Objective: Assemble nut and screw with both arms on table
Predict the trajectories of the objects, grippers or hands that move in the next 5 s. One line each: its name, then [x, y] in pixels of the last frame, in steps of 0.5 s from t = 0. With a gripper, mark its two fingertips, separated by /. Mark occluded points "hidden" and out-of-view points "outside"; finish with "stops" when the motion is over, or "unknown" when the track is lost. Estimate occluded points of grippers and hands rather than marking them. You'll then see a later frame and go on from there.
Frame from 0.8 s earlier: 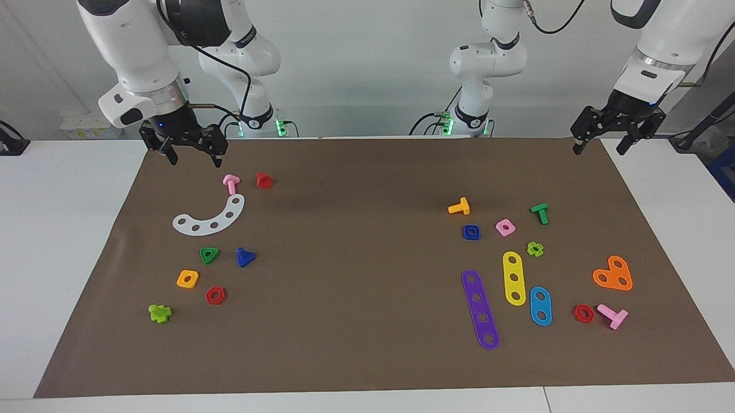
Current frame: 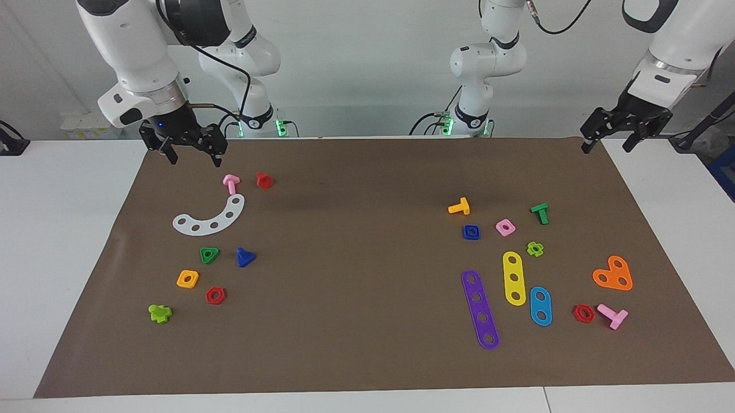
blue screw with triangular head: [245, 257] [245, 257] [245, 257] [245, 257] [245, 257] [245, 257] [245, 257] [248, 259] [329, 248] [353, 245] [373, 242]
blue square nut: [471, 232] [471, 232] [471, 232] [471, 232] [471, 232] [473, 233] [475, 235] [475, 236] [458, 241] [450, 250] [435, 255]
robot's left gripper: [579, 152]/[617, 151] [517, 203]/[550, 206] [479, 225]/[508, 229] [459, 232]/[487, 237] [461, 231]/[486, 237] [462, 231]/[483, 236] [467, 233]/[481, 237] [466, 237]/[480, 238] [449, 245]/[463, 243] [446, 257]/[461, 255] [427, 257]/[442, 256]
robot's right gripper: [176, 161]/[217, 164] [177, 177]/[216, 179] [191, 227]/[228, 229] [212, 249]/[244, 250] [221, 255]/[249, 255] [226, 255]/[248, 255] [234, 255]/[248, 254] [257, 256]/[263, 256] [333, 243]/[340, 244] [363, 241]/[369, 242] [361, 237]/[379, 241]

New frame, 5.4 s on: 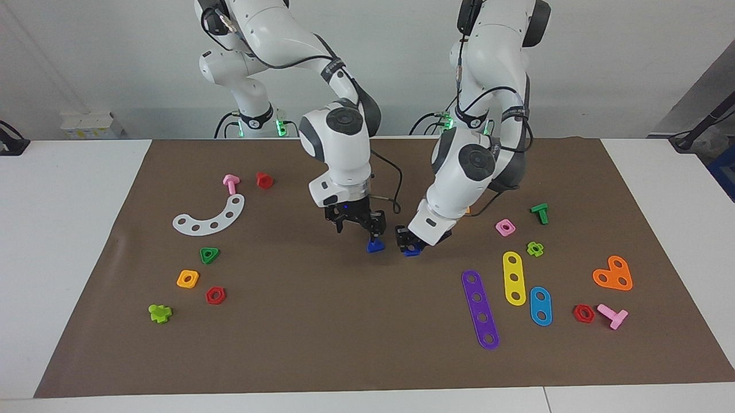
blue square nut: [411, 249] [381, 238] stops
robot's left gripper: [405, 250]/[420, 249] [372, 236]/[387, 236] [367, 233]/[382, 233] [369, 236]/[383, 235] [370, 237]/[384, 236] [364, 236]/[393, 235] [424, 228]/[456, 223] [508, 187]/[541, 184] [547, 153]/[581, 151] [568, 156]/[608, 154] [559, 163]/[598, 161]
robot's right gripper: [342, 232]/[372, 241] [274, 214]/[306, 225] [201, 195]/[238, 204] [181, 181]/[221, 187] [165, 172]/[205, 176] [177, 170]/[217, 173] [177, 167]/[216, 171] [170, 162]/[210, 166] stops

